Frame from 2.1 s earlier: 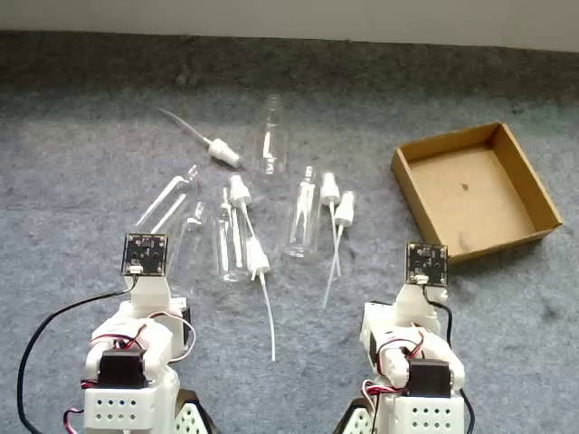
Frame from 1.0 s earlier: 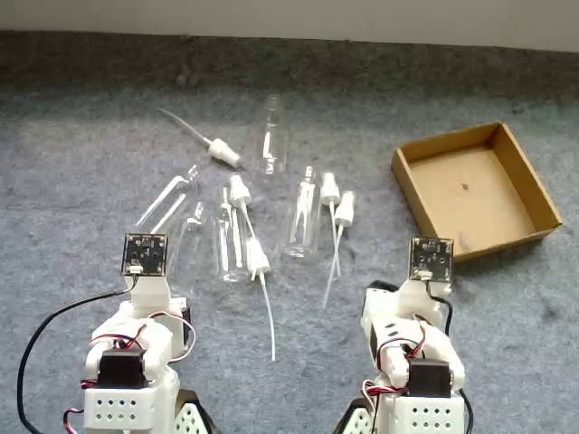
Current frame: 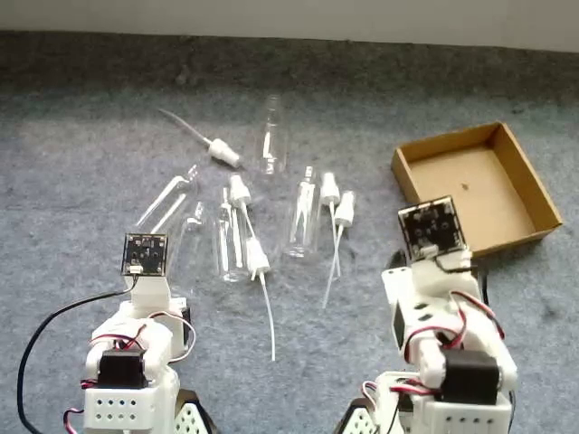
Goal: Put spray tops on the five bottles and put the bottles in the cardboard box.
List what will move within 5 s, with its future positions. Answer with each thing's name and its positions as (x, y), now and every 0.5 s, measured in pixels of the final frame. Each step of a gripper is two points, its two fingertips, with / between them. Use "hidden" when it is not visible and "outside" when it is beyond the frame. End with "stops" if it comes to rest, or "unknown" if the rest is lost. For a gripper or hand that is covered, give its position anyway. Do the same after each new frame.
clear plastic bottle: (303, 215) (303, 215) (303, 215) (303, 215) (302, 215) (297, 217) (295, 219) (294, 209) (305, 187) (333, 201) (355, 241)
right gripper: (398, 251)/(413, 251) (350, 234)/(369, 231) (295, 212)/(328, 204) (278, 194)/(324, 188) (277, 202)/(324, 199) (276, 206)/(318, 202) (275, 210)/(311, 205) (275, 199)/(310, 193) (285, 175)/(323, 168) (311, 195)/(354, 186) (327, 239)/(375, 227)

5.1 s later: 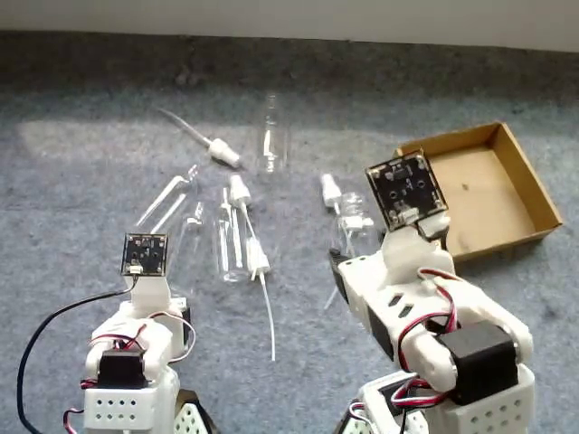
clear plastic bottle: (361, 251) (388, 256) (402, 259) (394, 270) (392, 274) (392, 274) (391, 273) stops
clear plastic bottle: (230, 239) (230, 239) (230, 239) (230, 239) (230, 239) (230, 239) (230, 239) (230, 239) (232, 247) stops
left gripper: (161, 306)/(170, 306) (161, 306)/(170, 306) (161, 305)/(170, 305) (161, 294)/(170, 295) (158, 262)/(167, 263) (188, 237)/(198, 239) (217, 203)/(247, 202) (223, 184)/(267, 173) (223, 196)/(266, 186) (225, 200)/(257, 191) (226, 193)/(246, 186)
right gripper: (331, 250)/(381, 238) (360, 241)/(410, 236) (374, 239)/(424, 238) (369, 252)/(417, 251) (366, 258)/(414, 256) (366, 258)/(414, 256) (366, 257)/(414, 255) stops

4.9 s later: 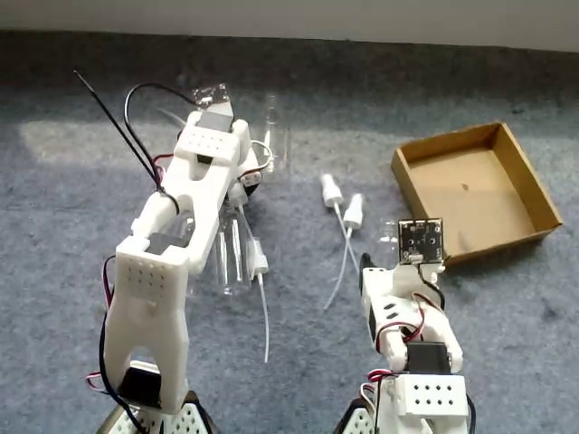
clear plastic bottle: (389, 269) (389, 269) (372, 269) (362, 245) (314, 219) (310, 219) stops
white spray top with tube: (242, 215) (244, 192) (238, 160) (262, 156) (281, 191) (267, 215) (323, 200) (280, 97) (262, 77) (260, 83) (250, 82)
left gripper: (226, 198)/(246, 191) (227, 173)/(248, 166) (224, 140)/(245, 135) (252, 125)/(275, 124) (289, 142)/(319, 146) (271, 169)/(303, 178) (318, 154)/(363, 171) (257, 61)/(297, 60) (229, 46)/(268, 34) (224, 56)/(262, 39) (213, 58)/(251, 40)
right gripper: (365, 253)/(413, 252) (365, 253)/(413, 252) (347, 257)/(394, 252) (338, 237)/(382, 230) (290, 224)/(333, 208) (286, 220)/(326, 197) (284, 216)/(325, 196) stops

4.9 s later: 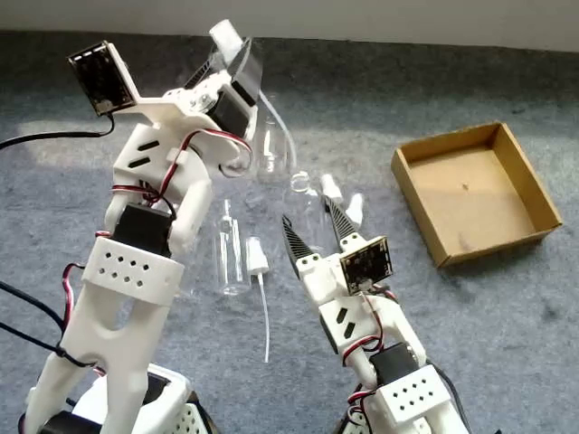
white spray top with tube: (250, 80) (252, 93) (252, 93) (253, 77) (258, 80) (259, 93) (280, 137) (289, 155) (298, 173) (300, 183) (297, 185)
left gripper: (213, 56)/(251, 38) (216, 65)/(253, 47) (216, 65)/(253, 47) (217, 51)/(255, 35) (220, 56)/(260, 38) (223, 68)/(261, 49) (248, 116)/(288, 104) (263, 130)/(300, 123) (279, 144)/(313, 142) (282, 153)/(315, 153) (278, 157)/(310, 157)

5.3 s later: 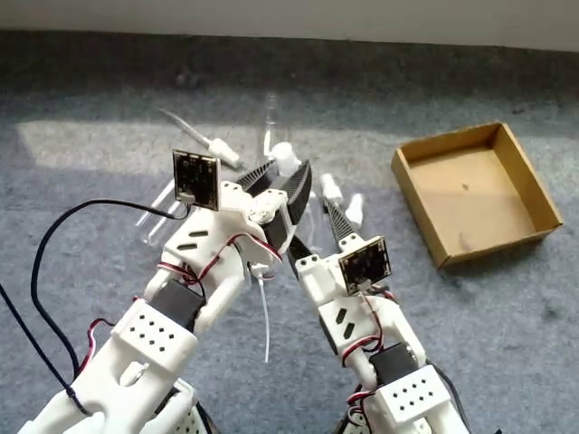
clear plastic bottle: (307, 218) (308, 217) (308, 217) (308, 217) (307, 217) (342, 203) (387, 185) (431, 168) (454, 146) (478, 128) (469, 143)
white spray top with tube: (295, 187) (301, 186) (301, 184) (301, 183) (300, 183) (338, 169) (387, 152) (433, 133) (457, 109) (481, 90) (473, 110)
left gripper: (275, 160)/(308, 160) (285, 160)/(317, 162) (277, 173)/(323, 175) (283, 178)/(321, 184) (242, 207)/(288, 211) (216, 224)/(255, 225) (197, 236)/(223, 235) (181, 241)/(200, 237) stops
right gripper: (283, 217)/(324, 197) (283, 216)/(325, 197) (284, 215)/(325, 196) (283, 216)/(324, 196) (282, 217)/(325, 198) (317, 199)/(362, 187) (360, 177)/(409, 172) (406, 154)/(459, 151) (429, 132)/(483, 128) (453, 113)/(507, 111) (447, 133)/(497, 132)

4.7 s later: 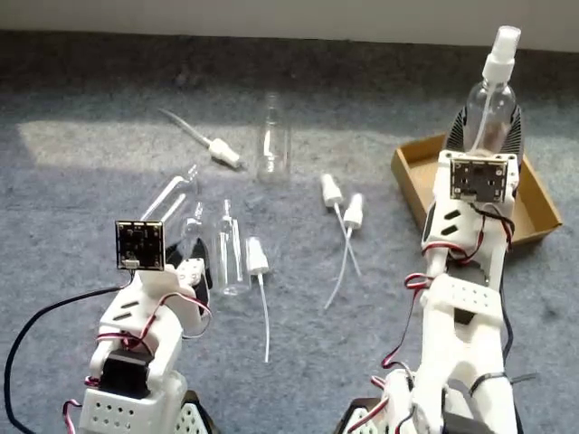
clear plastic bottle: (489, 122) (456, 156) (459, 149) (477, 143) (491, 145) (497, 141) (498, 137) (499, 137) (496, 138) (492, 139) (489, 139)
white spray top with tube: (493, 85) (460, 127) (463, 120) (481, 115) (501, 118) (508, 114) (511, 109) (515, 110) (509, 111) (503, 111) (498, 111)
right gripper: (465, 107)/(518, 106) (434, 151)/(482, 149) (440, 141)/(485, 141) (458, 133)/(501, 136) (474, 130)/(515, 136) (481, 123)/(521, 131) (483, 118)/(523, 126) (487, 117)/(527, 126) (482, 119)/(523, 126) (477, 120)/(518, 126) (473, 122)/(515, 126)

